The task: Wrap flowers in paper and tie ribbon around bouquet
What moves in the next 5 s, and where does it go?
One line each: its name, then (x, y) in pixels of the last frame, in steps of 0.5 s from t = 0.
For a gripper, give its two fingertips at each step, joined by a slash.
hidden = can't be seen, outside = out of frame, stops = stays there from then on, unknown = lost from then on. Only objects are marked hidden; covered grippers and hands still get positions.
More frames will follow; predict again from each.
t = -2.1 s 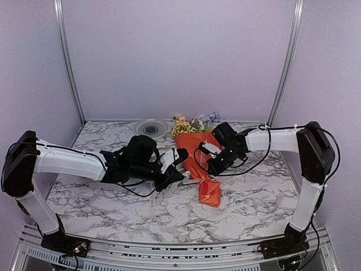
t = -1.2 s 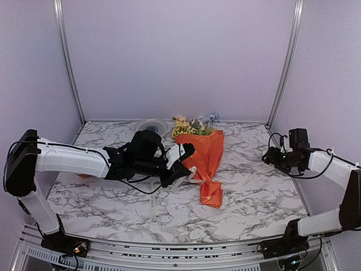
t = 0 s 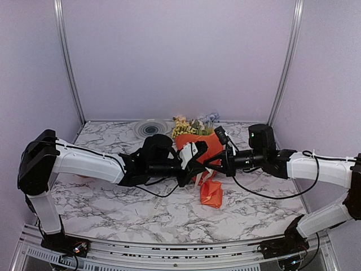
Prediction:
cream printed ribbon: (199, 180) (203, 178) (206, 177) (209, 176) (212, 176) (212, 176) (215, 173) (207, 165) (198, 169) (202, 175) (201, 176)
robot's left gripper: (206, 169)/(206, 169) (196, 166)/(205, 180) (206, 171)/(210, 176) (210, 172)/(210, 172) (210, 174)/(210, 174) (209, 174)/(209, 174) (209, 174)/(209, 174) (211, 177)/(211, 177) (213, 180)/(213, 180) stops
robot's right gripper: (204, 164)/(204, 164) (205, 156)/(206, 156) (208, 151)/(208, 151) (211, 151)/(219, 151) (268, 155)/(284, 160) (267, 169)/(271, 171) (261, 149)/(261, 149) (191, 123)/(191, 123) (157, 145)/(167, 140) (189, 121)/(202, 116) (218, 172)/(217, 155)

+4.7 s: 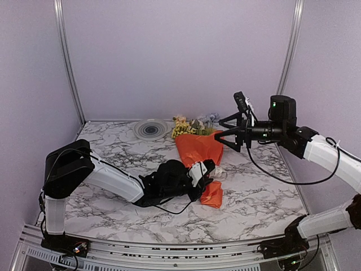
cream printed ribbon: (202, 175) (200, 176) (199, 178) (197, 179) (194, 178) (193, 177) (194, 177) (198, 178) (204, 187) (204, 189) (202, 190)
robot's left gripper: (212, 181)/(212, 181) (211, 181)/(211, 181) (211, 181)/(211, 181) (207, 175)/(214, 185) (181, 160)/(188, 173) (141, 171)/(151, 184) (153, 178)/(153, 178) (223, 158)/(223, 158) (249, 203)/(249, 203) (248, 196)/(245, 215) (224, 185)/(220, 210)
robot's right gripper: (215, 138)/(219, 124) (217, 173)/(215, 156) (211, 173)/(211, 173) (211, 165)/(211, 165) (209, 160)/(209, 160) (208, 160)/(208, 160) (207, 161)/(207, 161) (204, 155)/(205, 155) (205, 157)/(205, 157) stops

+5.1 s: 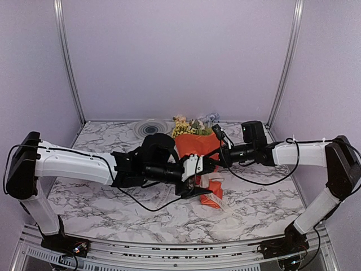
robot's left gripper: (211, 170)/(212, 192) (189, 158)/(197, 171) (196, 167)/(198, 172) (195, 163)/(199, 169) (198, 167)/(198, 167) (198, 167)/(198, 167) (198, 167)/(198, 167) (195, 166)/(195, 166) (181, 161)/(190, 163) (177, 160)/(185, 166) (203, 187)/(203, 197)
robot's right gripper: (203, 159)/(203, 159) (193, 161)/(193, 161) (192, 160)/(192, 160) (192, 162)/(192, 162) (203, 154)/(206, 153) (214, 171)/(220, 170) (214, 176)/(217, 175) (214, 172)/(214, 172) (214, 176)/(214, 176) stops

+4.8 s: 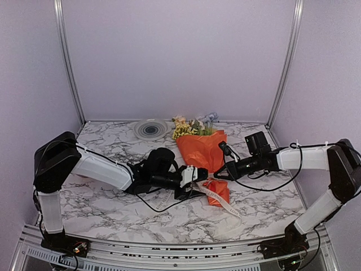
robot's left gripper: (204, 180)/(205, 195) (204, 191)/(204, 195) (209, 183)/(209, 183) (209, 179)/(209, 179) stops
robot's right gripper: (214, 176)/(214, 176) (214, 176)/(214, 176) (213, 175)/(213, 175) (214, 174)/(219, 173) (216, 155)/(218, 154) (215, 168)/(215, 168) (214, 176)/(215, 176) (211, 180)/(212, 180) stops

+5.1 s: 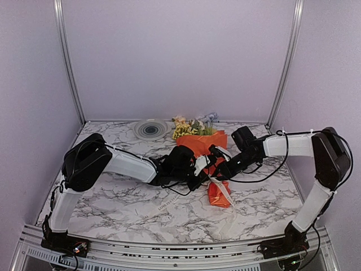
robot's left gripper: (208, 179)/(208, 179) (208, 179)/(208, 179) (208, 179)/(208, 179) (208, 178)/(208, 179) (201, 174)/(205, 182) (207, 168)/(210, 179) (212, 179)/(212, 181) (211, 183)/(211, 183) (211, 180)/(212, 190) (209, 171)/(211, 179) (209, 162)/(213, 168)
robot's right gripper: (211, 179)/(214, 178) (214, 175)/(216, 175) (211, 181)/(213, 180) (210, 180)/(210, 180) (213, 177)/(213, 177) (213, 176)/(213, 176) (213, 175)/(213, 175) (217, 173)/(217, 173) (219, 168)/(219, 168) (217, 170)/(217, 170) (216, 171)/(216, 171)

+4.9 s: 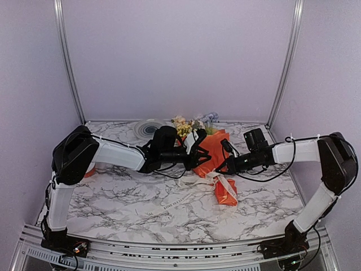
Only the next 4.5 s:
robot's left gripper: (208, 154)/(211, 158) (212, 167)/(215, 172) (210, 170)/(212, 173) (209, 169)/(209, 169) (205, 167)/(205, 167) (206, 167)/(206, 167) (206, 166)/(206, 166) (198, 165)/(203, 173) (176, 173)/(180, 187) (179, 186)/(180, 186)
robot's right gripper: (216, 171)/(216, 171) (214, 172)/(214, 172) (214, 172)/(214, 171) (214, 173)/(217, 173) (214, 180)/(218, 180) (211, 160)/(215, 158) (207, 164)/(209, 164) (210, 168)/(210, 168) (211, 167)/(211, 167) (212, 165)/(213, 165)

